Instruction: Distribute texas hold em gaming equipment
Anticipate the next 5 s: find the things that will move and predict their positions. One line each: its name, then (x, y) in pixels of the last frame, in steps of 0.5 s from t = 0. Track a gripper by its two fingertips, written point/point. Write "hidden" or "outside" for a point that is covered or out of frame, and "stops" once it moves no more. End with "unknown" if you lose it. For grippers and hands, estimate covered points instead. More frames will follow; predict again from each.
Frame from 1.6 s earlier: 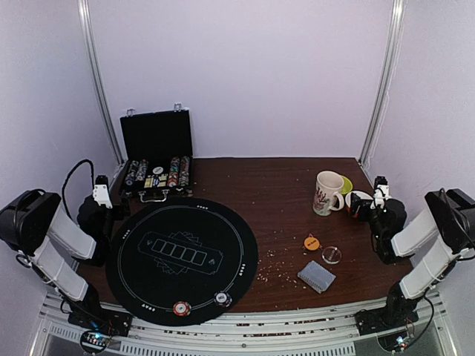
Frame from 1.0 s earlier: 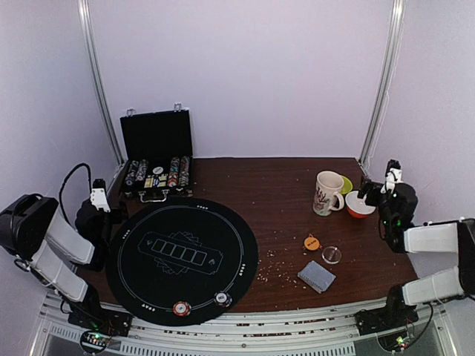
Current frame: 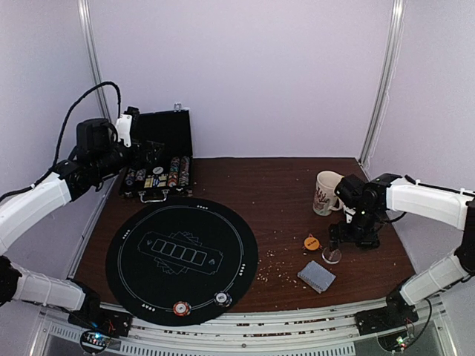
clear round dealer button: (332, 255) (332, 255) (333, 255) (310, 234) (246, 193) (213, 220) stops
left gripper: (163, 151)/(157, 146) (163, 154)/(157, 149) (163, 156)/(157, 151) (162, 159)/(156, 154) (161, 163)/(155, 158) stops
right gripper: (332, 251)/(333, 239) (330, 253)/(335, 244) (328, 255)/(337, 250) (304, 236)/(314, 232) (240, 196)/(249, 191) (210, 224)/(216, 217) (205, 226)/(213, 217) (225, 221)/(239, 213) (298, 223)/(306, 214) (307, 245)/(314, 237) (307, 244)/(316, 238)

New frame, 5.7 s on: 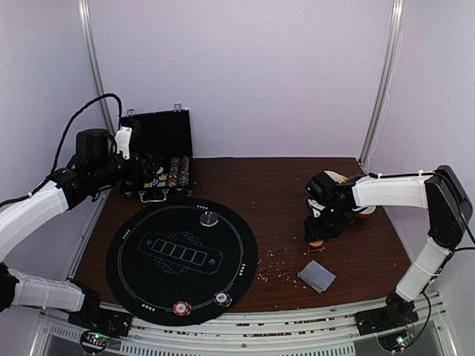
orange big blind button: (315, 240) (280, 225) (244, 210) (228, 204) hidden hidden hidden (220, 195) (222, 205) (221, 205) (223, 199)
left gripper: (161, 165)/(155, 159) (189, 194)/(181, 186) (217, 224)/(207, 214) (228, 227)/(219, 218) (226, 213)/(221, 208) (222, 211)/(219, 207) (218, 197)/(215, 194) (223, 202)/(221, 197) (224, 211)/(221, 207) (221, 211)/(218, 203) (215, 207)/(211, 195)
right gripper: (310, 241)/(319, 237) (274, 225)/(284, 222) (239, 210)/(249, 207) (222, 204)/(233, 202) (221, 207)/(230, 204) (217, 208)/(227, 204) (217, 200)/(224, 196) (217, 192)/(219, 187) (222, 199)/(224, 195) (225, 202)/(226, 197) (228, 199)/(230, 195)

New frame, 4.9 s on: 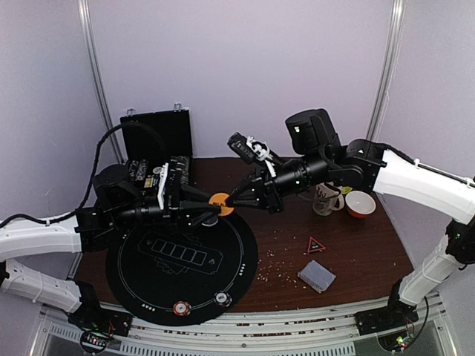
orange big blind button: (221, 204) (225, 189) (220, 188) (219, 189) (219, 198) (221, 228) (228, 254) (231, 255) hidden hidden (232, 256)
left gripper: (220, 211)/(215, 201) (209, 200)/(205, 185) (216, 208)/(209, 195) (215, 206)/(209, 196) (210, 210)/(204, 200) (194, 222)/(190, 205) (193, 229)/(189, 211) (193, 229)/(189, 211) (188, 220)/(183, 205) stops
right gripper: (226, 204)/(228, 200) (231, 190)/(232, 185) (226, 190)/(227, 184) (225, 190)/(226, 185) (225, 199)/(226, 194) (225, 228)/(225, 223) (232, 252)/(231, 247) (240, 242)/(236, 235) (228, 262)/(232, 252) stops

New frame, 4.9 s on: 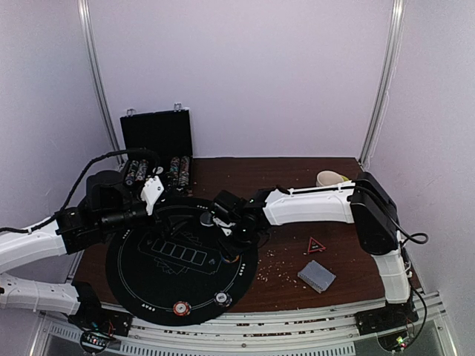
orange big blind button: (232, 256) (232, 256) hidden hidden (238, 240) (238, 240) (237, 240) hidden (144, 281) (145, 282) hidden
left gripper: (188, 221)/(183, 206) (188, 221)/(183, 206) (188, 221)/(183, 206) (188, 221)/(183, 206) (188, 221)/(183, 206) (188, 221)/(183, 206) (186, 211)/(181, 198) (147, 195)/(143, 185) (136, 192)/(132, 182) stops
right gripper: (228, 259)/(235, 252) (227, 259)/(235, 251) (231, 258)/(238, 250) (234, 253)/(240, 247) (235, 246)/(241, 240) (235, 244)/(240, 238) (235, 244)/(240, 238) (198, 245)/(205, 239) (143, 286)/(147, 278) (143, 288)/(148, 279) (150, 290)/(158, 279)

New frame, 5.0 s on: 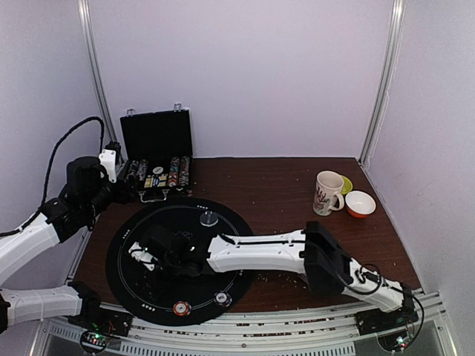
orange big blind button: hidden (145, 283) (145, 283) (145, 283) (145, 283) (145, 283) hidden hidden (121, 225) (126, 229) (126, 229)
blue small blind button: hidden (229, 257) hidden hidden hidden hidden hidden hidden hidden hidden (145, 288)
left gripper: (137, 192)/(132, 182) (140, 195)/(136, 186) (146, 198)/(142, 189) (148, 244)/(152, 232) (148, 274)/(155, 261) (145, 285)/(151, 275) (143, 275)/(147, 266) (137, 252)/(140, 244) (119, 229)/(124, 221) (121, 227)/(129, 219) (119, 189)/(118, 178)
right gripper: (145, 292)/(152, 281) (204, 265)/(211, 256) (223, 264)/(231, 253) (226, 263)/(233, 253) (227, 262)/(234, 253) (229, 262)/(235, 254) (230, 262)/(236, 254) (230, 262)/(236, 254) (231, 263)/(236, 255) (217, 268)/(222, 260) (145, 294)/(150, 285)

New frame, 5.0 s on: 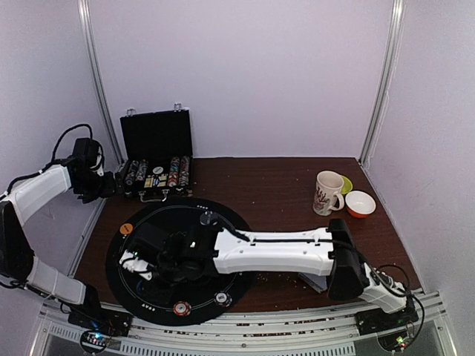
orange big blind button: (126, 229) (126, 229) (126, 229) (126, 229) (125, 229) (122, 234) (117, 243) (114, 249) stops
blue small blind button: (145, 288) hidden hidden (147, 304) stops
left gripper: (119, 188)/(118, 178) (119, 193)/(118, 182) (123, 216)/(127, 206) (122, 228)/(129, 219) (121, 233)/(130, 225) (117, 237)/(127, 230) (112, 246)/(122, 239) (109, 252)/(119, 245) (118, 229)/(123, 219) (176, 275)/(192, 258) (193, 302)/(215, 298)
right gripper: (145, 294)/(150, 285) (145, 309)/(151, 300) (144, 311)/(151, 300) (146, 297)/(154, 288) (153, 292)/(167, 290) (160, 289)/(178, 295) (166, 284)/(184, 291) (172, 279)/(192, 288) (201, 267)/(219, 276) (252, 239)/(264, 250) (272, 237)/(284, 248)

